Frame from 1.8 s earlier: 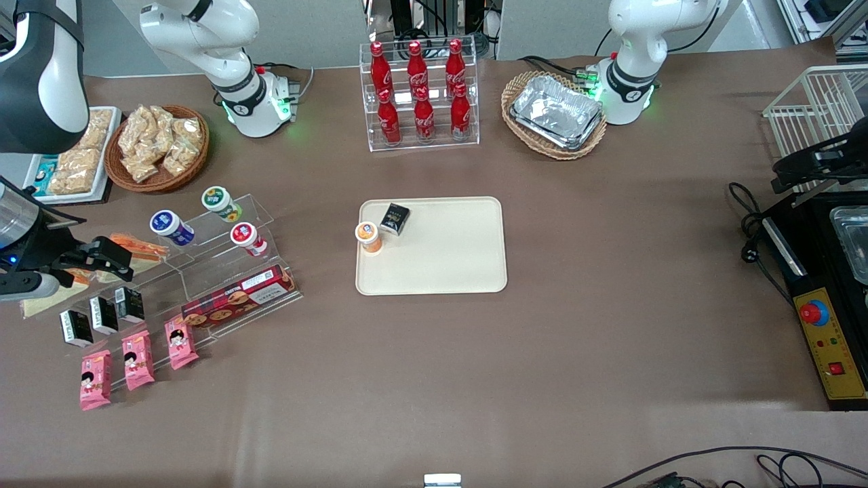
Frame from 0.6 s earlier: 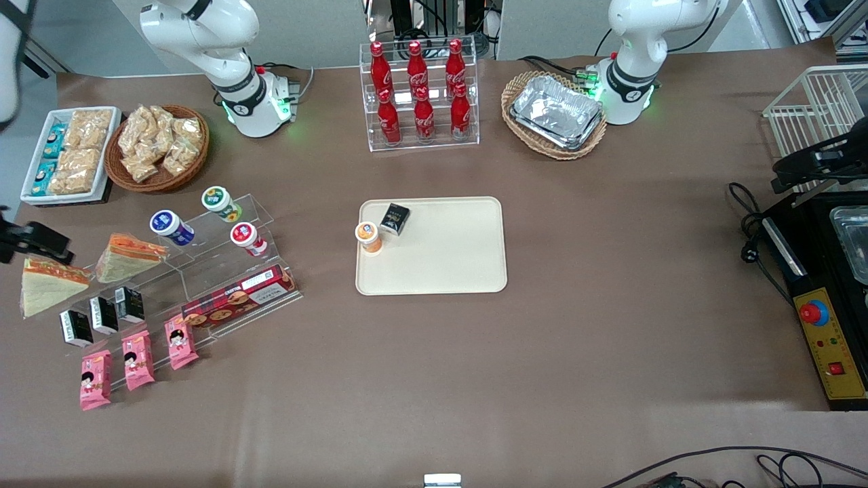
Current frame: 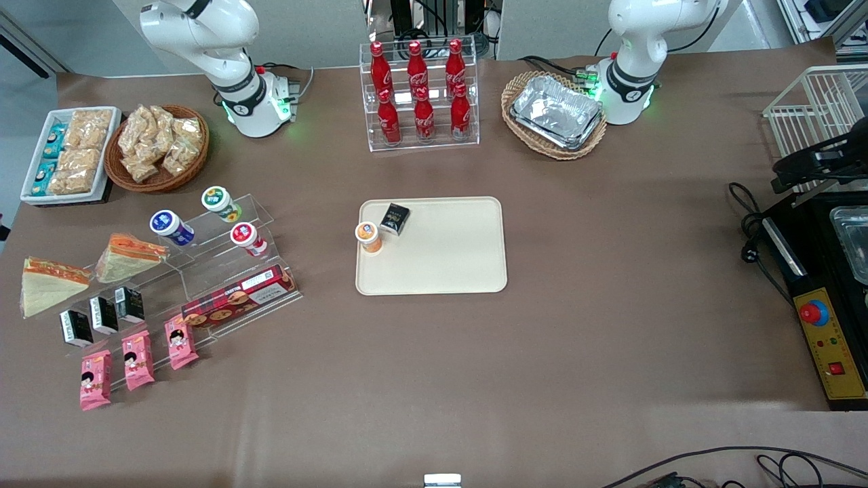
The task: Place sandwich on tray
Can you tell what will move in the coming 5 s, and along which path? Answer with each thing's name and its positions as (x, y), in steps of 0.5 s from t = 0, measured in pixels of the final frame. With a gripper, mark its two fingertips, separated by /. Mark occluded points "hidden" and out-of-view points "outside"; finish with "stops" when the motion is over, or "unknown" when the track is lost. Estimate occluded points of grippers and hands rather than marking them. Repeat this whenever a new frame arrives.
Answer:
black robot gripper: outside outside outside outside (9, 281)/(0, 249) (21, 293)/(8, 257) (34, 294)/(19, 258) (44, 295)/(26, 260) (50, 299)/(29, 264) (52, 296)/(34, 271) (44, 291)/(28, 275)

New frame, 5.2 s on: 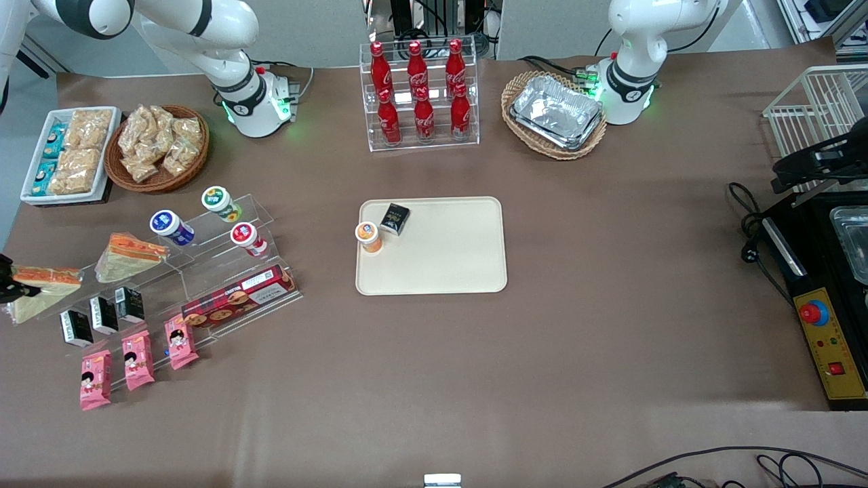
wrapped triangular sandwich: (39, 289) (23, 288) (64, 294) (172, 297) (289, 295) (368, 289) (407, 276) (421, 271) stops
black robot gripper: (41, 290)/(26, 275) (20, 289)/(7, 274) (59, 297)/(43, 279) (164, 303)/(154, 284) (282, 303)/(281, 284) (365, 298)/(368, 279) (410, 284)/(412, 267) (426, 277)/(427, 261) (428, 277)/(430, 260) (426, 277)/(430, 258) (423, 287)/(429, 258)

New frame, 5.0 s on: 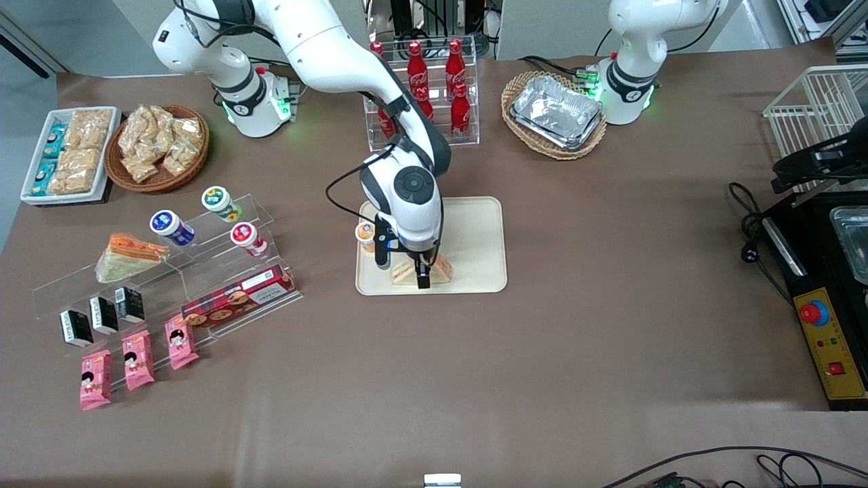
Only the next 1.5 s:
black robot gripper: (423, 287)/(429, 258) (422, 282)/(426, 252) (402, 267)/(404, 240) (345, 262)/(350, 245)

